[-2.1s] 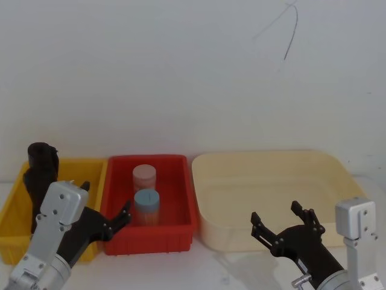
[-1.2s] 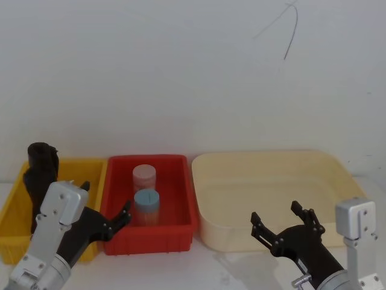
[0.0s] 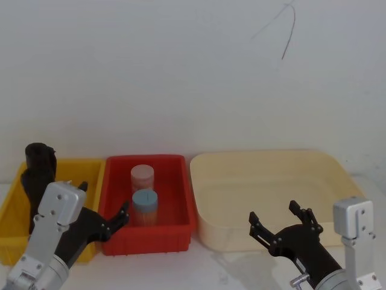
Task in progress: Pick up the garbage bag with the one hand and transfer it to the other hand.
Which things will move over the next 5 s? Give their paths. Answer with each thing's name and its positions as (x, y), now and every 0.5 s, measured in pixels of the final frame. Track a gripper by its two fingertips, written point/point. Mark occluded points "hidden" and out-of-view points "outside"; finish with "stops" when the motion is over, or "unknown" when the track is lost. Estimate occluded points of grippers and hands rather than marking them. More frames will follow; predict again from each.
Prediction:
robot's left gripper: (93, 185)/(132, 204) (92, 179)/(131, 199) (68, 167)/(111, 187) (13, 182)/(59, 199) (5, 185)/(48, 200) (10, 178)/(51, 189) (7, 177)/(48, 184) (17, 176)/(56, 182) (28, 177)/(65, 185) (31, 178)/(68, 186) (33, 178)/(69, 186)
robot's right gripper: (252, 214)/(291, 203) (246, 214)/(283, 202) (214, 195)/(251, 183) (176, 180)/(213, 168) (156, 177)/(193, 163) (151, 176)/(187, 161) (157, 175)/(191, 160) (162, 177)/(196, 163) (161, 183)/(194, 169) (149, 187)/(182, 171) (140, 195)/(171, 178)

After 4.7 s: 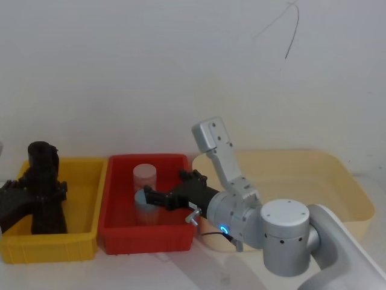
robot's left gripper: (32, 178)/(69, 186) (33, 178)/(69, 186) (33, 178)/(69, 186) (33, 178)/(69, 186) (33, 178)/(69, 186) (33, 178)/(69, 186) (34, 178)/(68, 186) (41, 180)/(62, 184) (43, 180)/(59, 184) stops
robot's right gripper: (144, 189)/(177, 173) (138, 197)/(169, 181) (132, 199)/(163, 183) (130, 203)/(160, 186) (130, 207)/(159, 190) (134, 205)/(154, 193) stops

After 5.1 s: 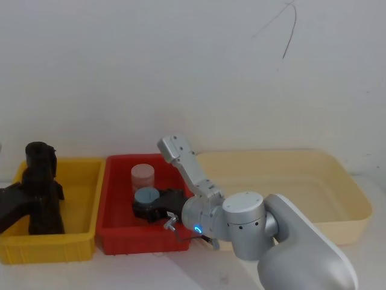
black garbage bag roll: (43, 202) (63, 159) (82, 116) (112, 83) (154, 85) (171, 90) (175, 91) stops
toothpick jar with blue lid: (147, 206) (171, 169) (194, 133) (230, 110) (279, 132) (294, 146) (290, 171) (287, 181) stops
robot's left gripper: (44, 180)/(58, 183) (45, 144)/(60, 148) (72, 84)/(87, 89) (115, 58)/(128, 66) (156, 60)/(166, 67) (175, 65)/(184, 72) (179, 67)/(187, 74) stops
robot's right gripper: (135, 204)/(154, 193) (137, 169)/(158, 159) (167, 117)/(189, 108) (220, 103)/(243, 96) (265, 124)/(289, 118) (281, 137)/(305, 132) (279, 139)/(315, 133) (266, 139)/(301, 132) (232, 134)/(265, 125) (193, 121)/(224, 109) (175, 112)/(206, 99)

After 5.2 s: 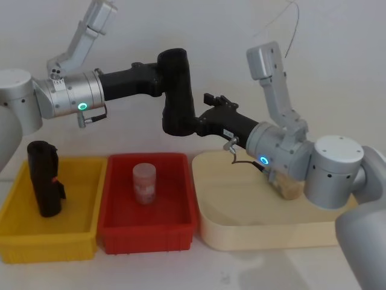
black garbage bag roll: (177, 92) (175, 92) (174, 92) (174, 92) (174, 92) (175, 93) (175, 93) (186, 90) (201, 86) (242, 87) (267, 131)
robot's left gripper: (181, 68)/(189, 75) (181, 68)/(189, 75) (181, 68)/(189, 75) (181, 68)/(189, 75) (181, 68)/(189, 75) (181, 68)/(189, 75) (181, 68)/(189, 75) (178, 65)/(193, 77) (175, 63)/(195, 80) stops
robot's right gripper: (171, 111)/(202, 97) (164, 107)/(196, 92) (164, 110)/(195, 94) (159, 108)/(191, 93) (155, 107)/(184, 92) (160, 103)/(176, 95) (159, 103)/(176, 95) (159, 103)/(175, 95) (177, 95)/(194, 88) (228, 91)/(245, 86) (270, 106)/(288, 101)

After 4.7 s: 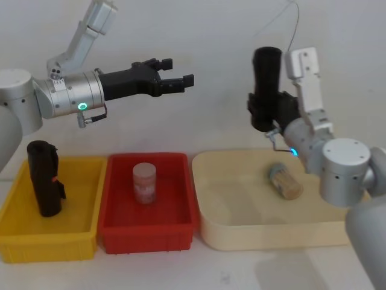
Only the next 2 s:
black garbage bag roll: (266, 89) (268, 159) (266, 202) (262, 204) (262, 204)
robot's right gripper: (251, 96)/(269, 91) (274, 110)/(294, 105) (274, 118)/(309, 108) (276, 120)/(311, 109) (276, 121)/(312, 110)

